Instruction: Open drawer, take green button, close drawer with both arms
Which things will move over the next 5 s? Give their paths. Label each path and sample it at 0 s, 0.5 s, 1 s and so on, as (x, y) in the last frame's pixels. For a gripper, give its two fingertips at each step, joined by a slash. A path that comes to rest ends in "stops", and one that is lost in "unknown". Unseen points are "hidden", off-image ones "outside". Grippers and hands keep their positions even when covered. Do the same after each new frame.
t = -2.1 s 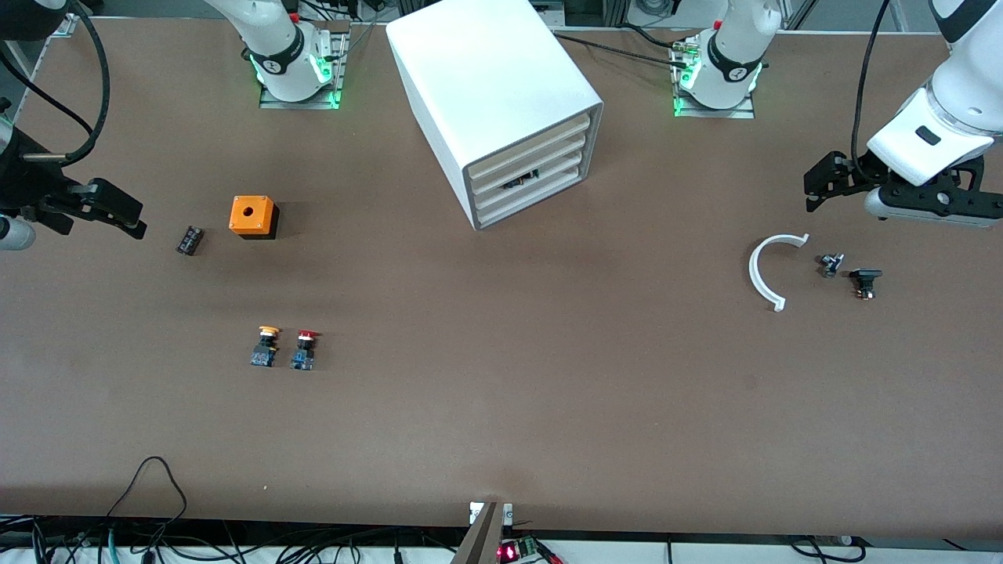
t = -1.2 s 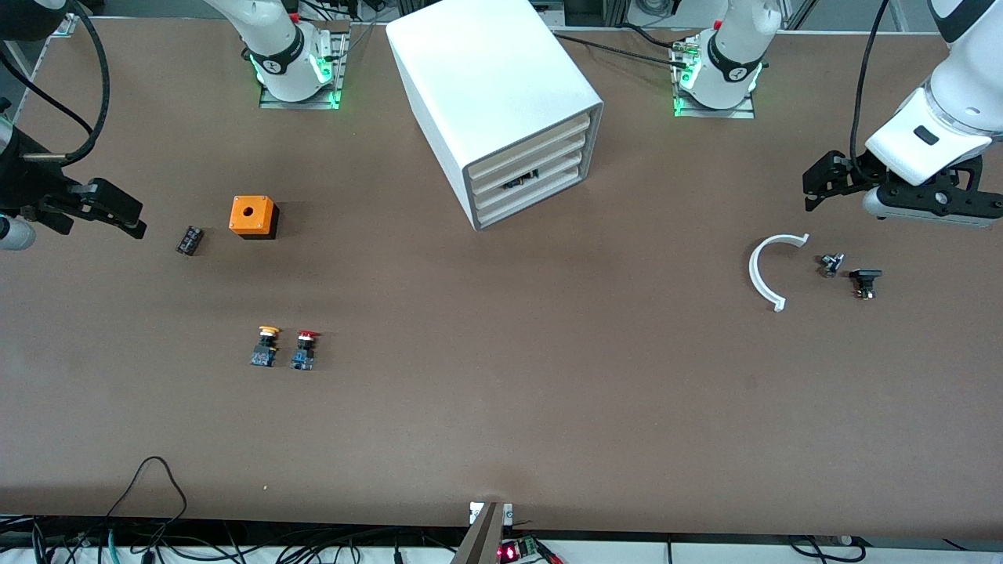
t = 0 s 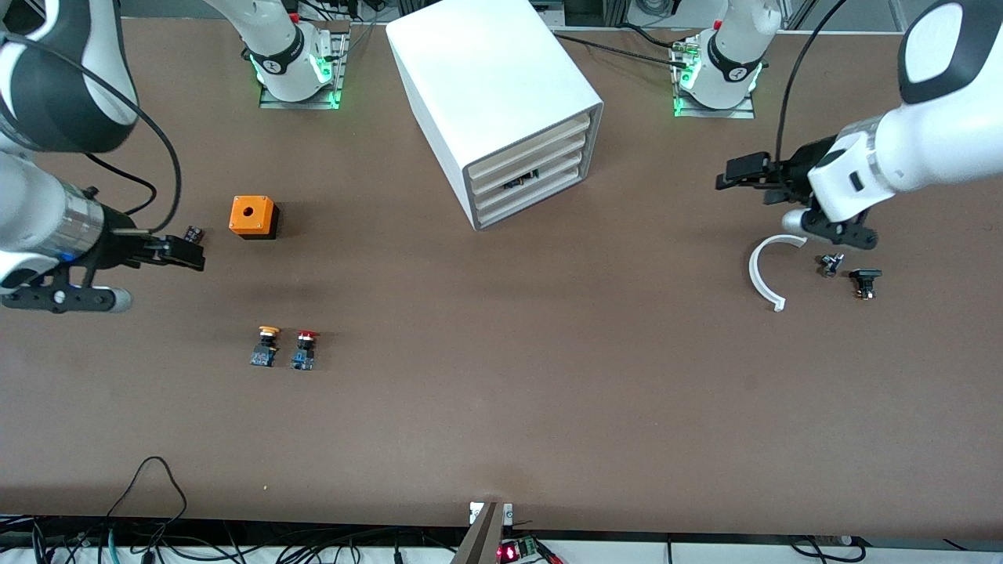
white drawer: (500, 146) (500, 146) (500, 146) (500, 146) (500, 146) (500, 146) (504, 151) (511, 160) (535, 194) (547, 210) (553, 219)
green button: (522, 179) (522, 179) (522, 179) (522, 179) (522, 179) (522, 179) (526, 186) (534, 199) (558, 238) (572, 256) (581, 266)
robot's left gripper: (716, 184)/(759, 198) (649, 200)/(669, 223) (607, 209)/(616, 232) (573, 192)/(577, 213) (558, 177)/(558, 191) (546, 163)/(547, 174) (545, 166)/(545, 168) (558, 192)/(558, 194) (588, 237)/(589, 239) (616, 255)/(621, 266) (672, 261)/(692, 282)
robot's right gripper: (143, 263)/(201, 266) (191, 288)/(244, 289) (249, 313)/(299, 312) (298, 307)/(345, 312) (351, 294)/(393, 312) (388, 288)/(424, 316) (428, 279)/(459, 313) (467, 264)/(495, 301) (508, 240)/(533, 278) (544, 238)/(566, 273) (554, 246)/(574, 281)

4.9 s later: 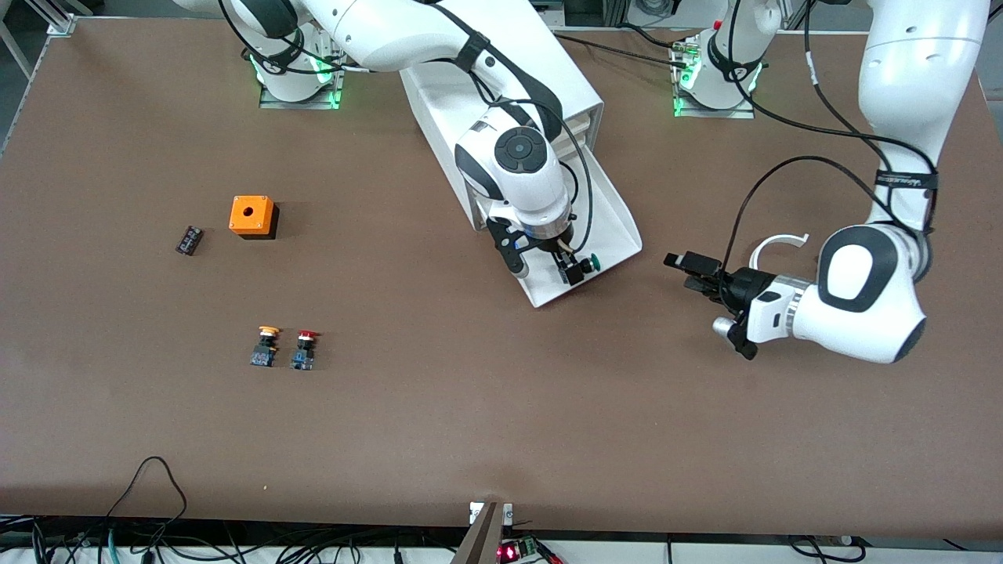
white drawer: (553, 219) (553, 219) (553, 219) (553, 219) (553, 219) (553, 219) (553, 219) (553, 219) (553, 219) (553, 219) (528, 185)
green button: (581, 266) (581, 266) (582, 266) (587, 263) (581, 266) (517, 293) (454, 318) (406, 327) (360, 339) (347, 344) (346, 348)
robot's left gripper: (667, 260)/(685, 280) (722, 270)/(759, 292) (784, 261)/(835, 284) (793, 256)/(846, 278) (804, 254)/(858, 274) (790, 261)/(840, 281) (755, 313)/(805, 322) (665, 325)/(709, 313) (616, 310)/(654, 291) (584, 291)/(618, 271) (552, 259)/(588, 242)
robot's right gripper: (553, 245)/(573, 279) (558, 256)/(576, 289) (564, 260)/(577, 285) (571, 262)/(579, 277) (568, 265)/(578, 280) (500, 299)/(514, 313) (431, 329)/(450, 338) (389, 337)/(408, 340) (347, 350)/(366, 350) (334, 356)/(352, 355) (295, 365)/(335, 362)

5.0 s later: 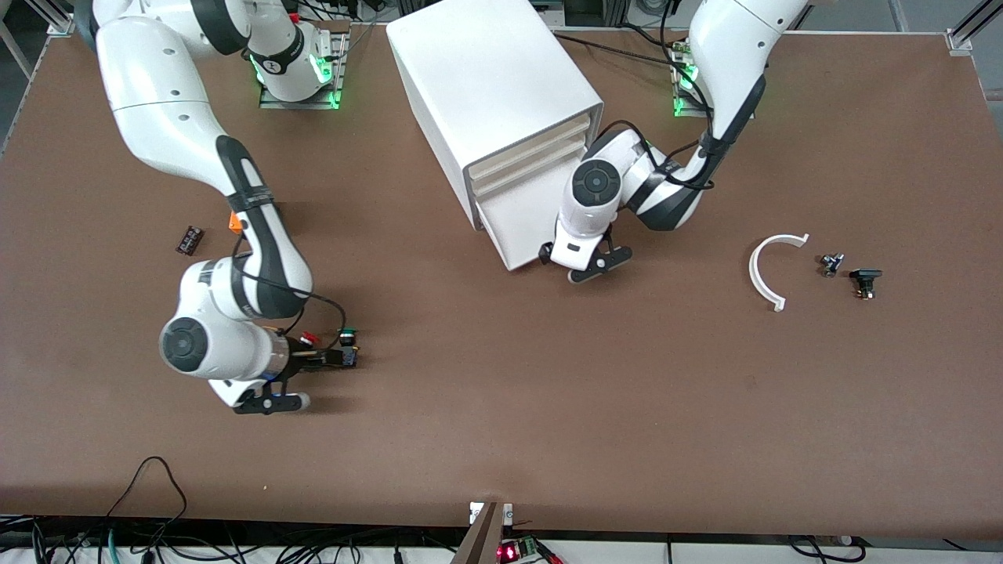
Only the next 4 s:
white drawer: (528, 185) (510, 159) (502, 148) stops
robot's left gripper: (552, 259)/(588, 242) (530, 234)/(566, 217) (518, 213)/(554, 196) (517, 209)/(552, 193) (521, 217)/(557, 200) (578, 255)/(624, 243) (689, 276)/(747, 279) (805, 248)/(868, 254) (823, 216)/(886, 220)
robot's right gripper: (295, 365)/(335, 362) (235, 363)/(278, 363) (199, 340)/(245, 341) (174, 303)/(224, 306) (146, 253)/(201, 256) (121, 207)/(179, 212) (92, 169)/(154, 175) (81, 168)/(144, 173) (80, 173)/(144, 179)

